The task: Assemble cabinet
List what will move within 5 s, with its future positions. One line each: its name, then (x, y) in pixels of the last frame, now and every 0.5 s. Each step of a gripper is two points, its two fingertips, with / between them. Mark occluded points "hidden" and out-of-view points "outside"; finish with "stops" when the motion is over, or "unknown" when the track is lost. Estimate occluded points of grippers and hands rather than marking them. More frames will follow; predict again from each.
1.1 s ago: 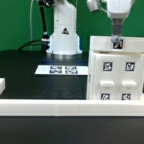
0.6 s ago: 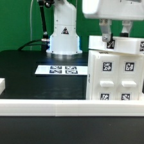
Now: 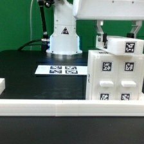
gripper: (105, 41)/(128, 41) (107, 42)/(132, 42) (110, 42)/(131, 41) (115, 42)/(127, 42) (122, 41)/(122, 42) (124, 36)/(125, 36) (126, 30)/(131, 28) (117, 29)/outside (111, 30)/outside (113, 30)/(143, 28) (119, 33)/(132, 31)

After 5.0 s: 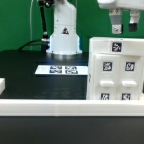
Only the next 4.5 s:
white cabinet top: (118, 46) (118, 46) (118, 46) (117, 46) (119, 46) (122, 47) (118, 46) (118, 46) (117, 46) (113, 46)
white cabinet body with doors: (116, 80) (116, 80) (116, 80) (115, 80) (116, 80) (116, 80) (116, 80) (117, 79) (115, 79) (111, 79)
gripper: (119, 33)/(132, 31) (119, 40)/(123, 38) (117, 45)/(121, 43) (115, 45)/(121, 43) (110, 45)/(127, 43) (106, 44)/(131, 44) (106, 44)/(131, 44) (111, 44)/(128, 45) (121, 43)/(124, 44) (123, 43)/(124, 44)

